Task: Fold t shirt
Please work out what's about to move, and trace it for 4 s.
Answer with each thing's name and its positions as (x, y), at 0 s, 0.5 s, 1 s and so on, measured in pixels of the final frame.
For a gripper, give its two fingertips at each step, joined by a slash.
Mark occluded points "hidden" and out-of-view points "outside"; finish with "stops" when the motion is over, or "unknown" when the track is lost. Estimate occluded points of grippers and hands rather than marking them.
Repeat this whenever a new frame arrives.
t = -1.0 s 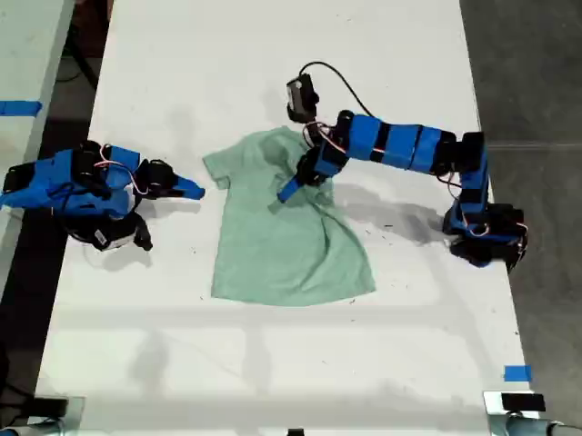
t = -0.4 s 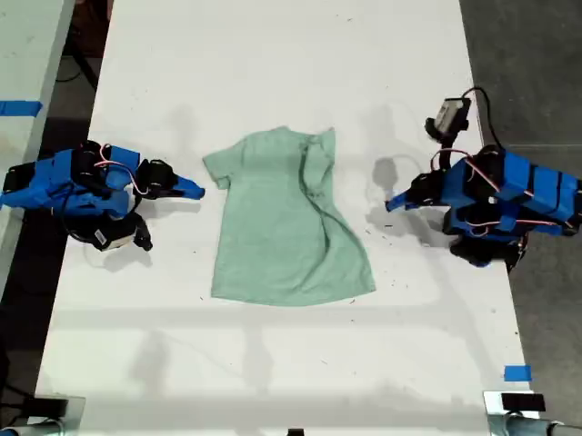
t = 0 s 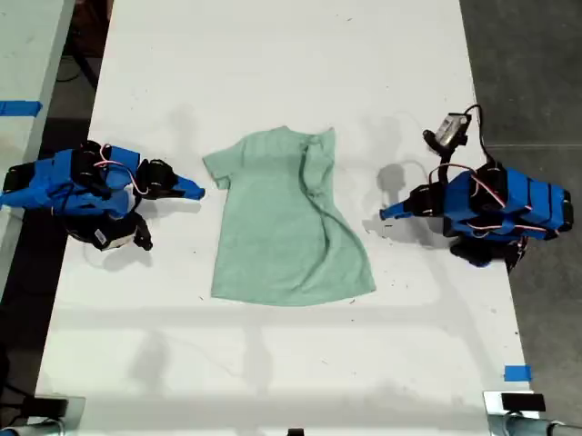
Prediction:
robot's left gripper: (199, 202)/(199, 202) (187, 174)/(197, 173) (199, 169)/(224, 170) (211, 172)/(221, 173) (217, 171)/(218, 171) (254, 165)/(255, 165) (258, 189)/(274, 193) (243, 163)/(261, 168) (190, 180)/(205, 177)

